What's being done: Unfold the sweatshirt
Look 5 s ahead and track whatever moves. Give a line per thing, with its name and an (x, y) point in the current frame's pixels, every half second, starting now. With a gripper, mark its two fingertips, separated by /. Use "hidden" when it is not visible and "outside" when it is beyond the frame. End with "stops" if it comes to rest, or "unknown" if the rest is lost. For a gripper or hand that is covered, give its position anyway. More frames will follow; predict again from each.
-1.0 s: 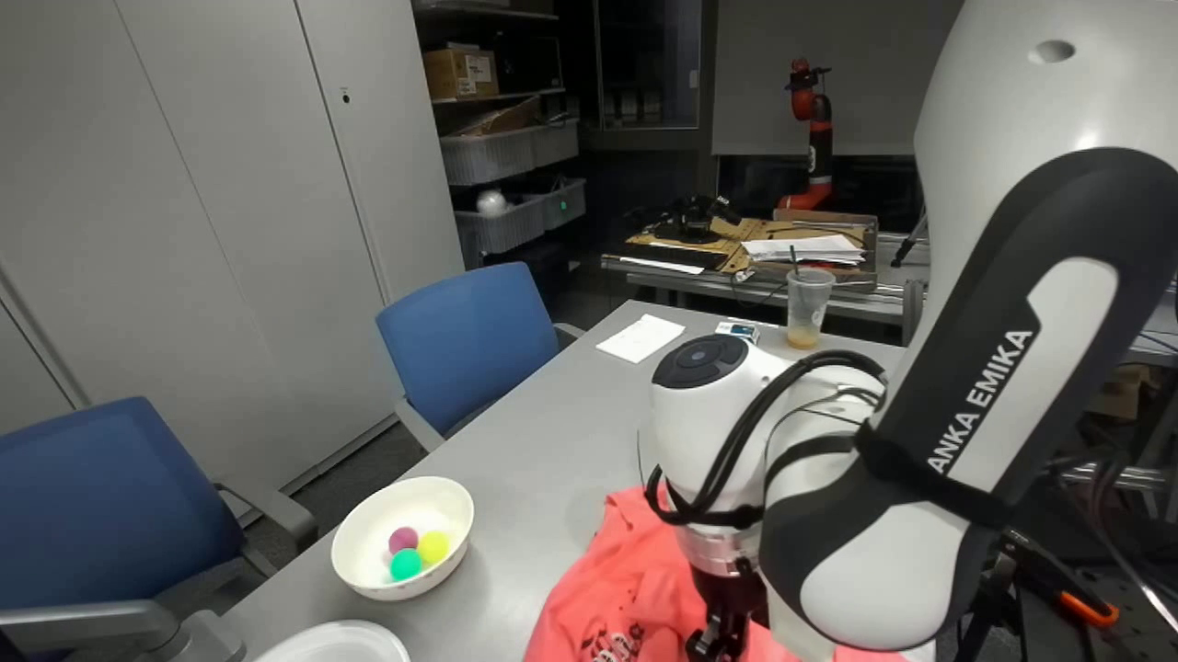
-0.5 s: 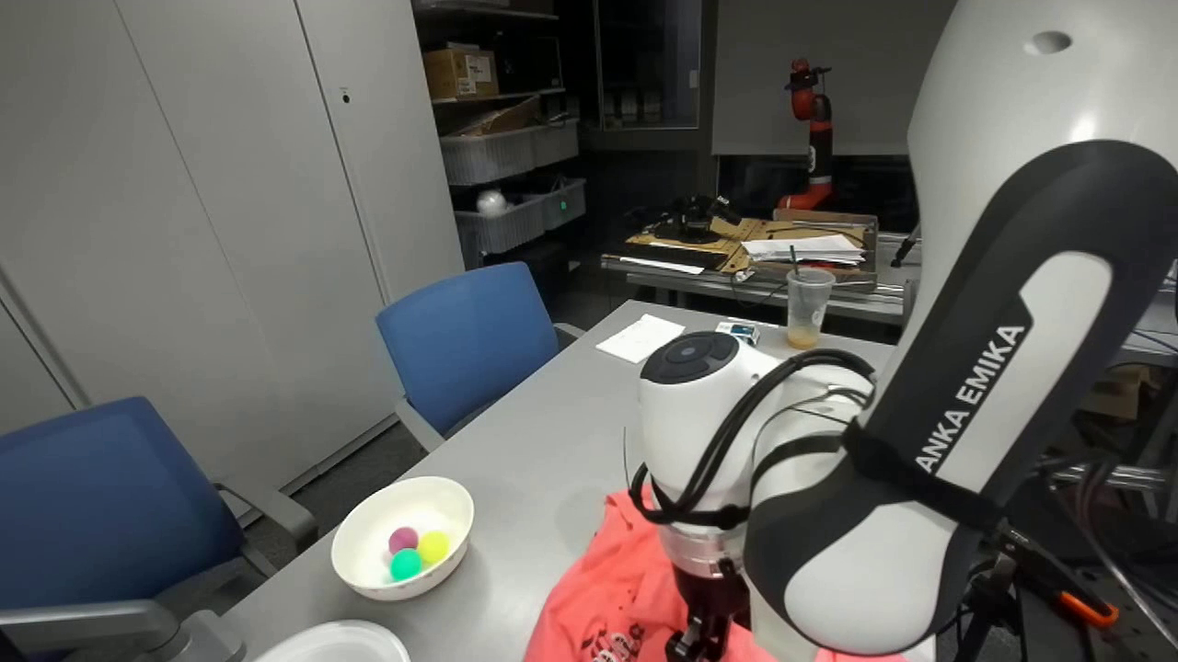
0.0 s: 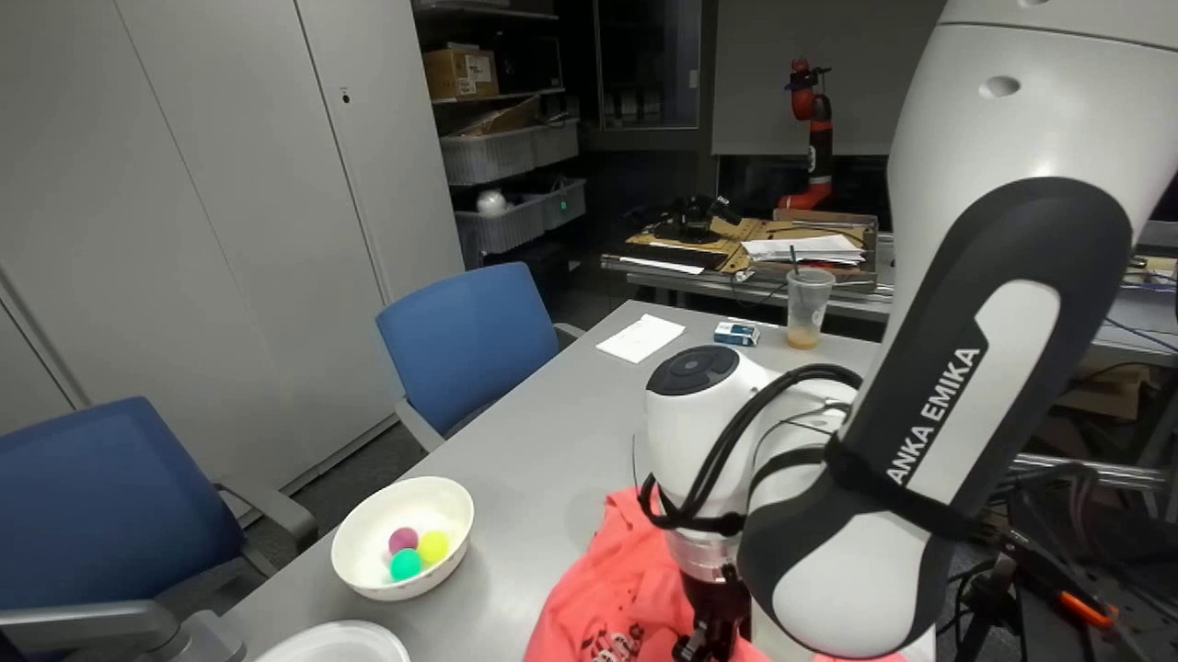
coral pink printed sweatshirt: (674, 600) (674, 600) (671, 609) (678, 616) hidden hidden hidden (722, 596) stops

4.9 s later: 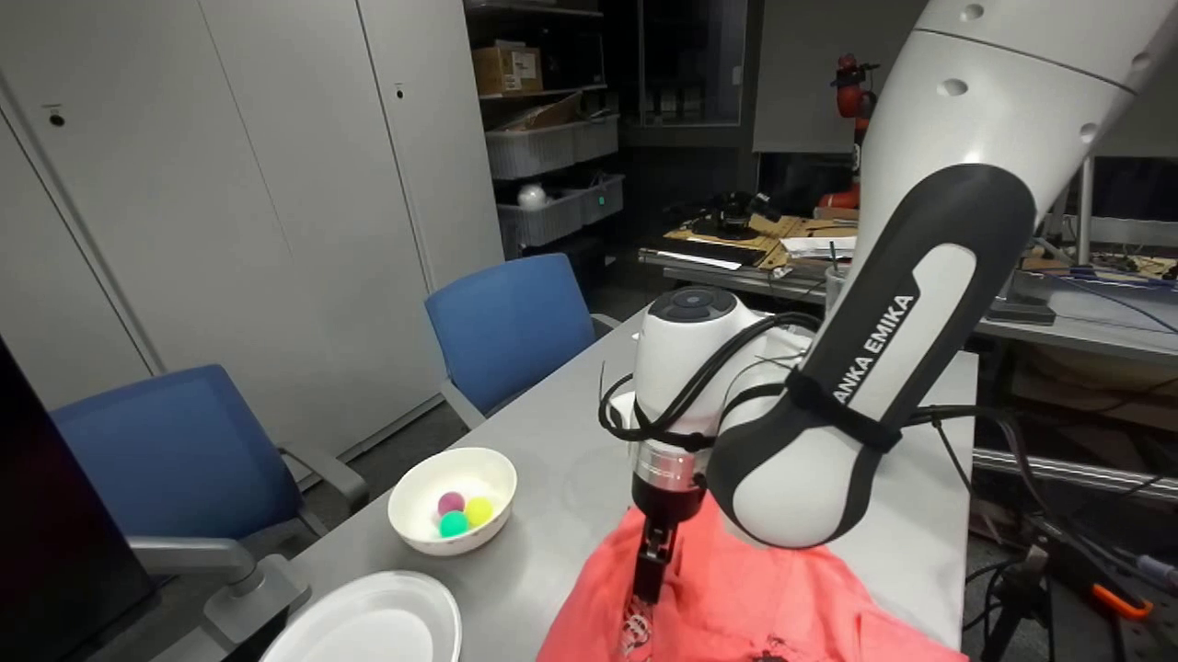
coral pink printed sweatshirt: (722, 596) (722, 596) (722, 594) (719, 584) (723, 574) (730, 568) stops
robot gripper: (644, 603)/(657, 572) (656, 605)/(666, 581) (659, 579)/(665, 572) (674, 463)/(680, 456) (726, 392)/(732, 386) (797, 363)/(803, 357) (833, 364)/(842, 346) (837, 359)/(850, 334) (805, 348)/(841, 325) (773, 344)/(830, 327) (771, 350)/(828, 331)

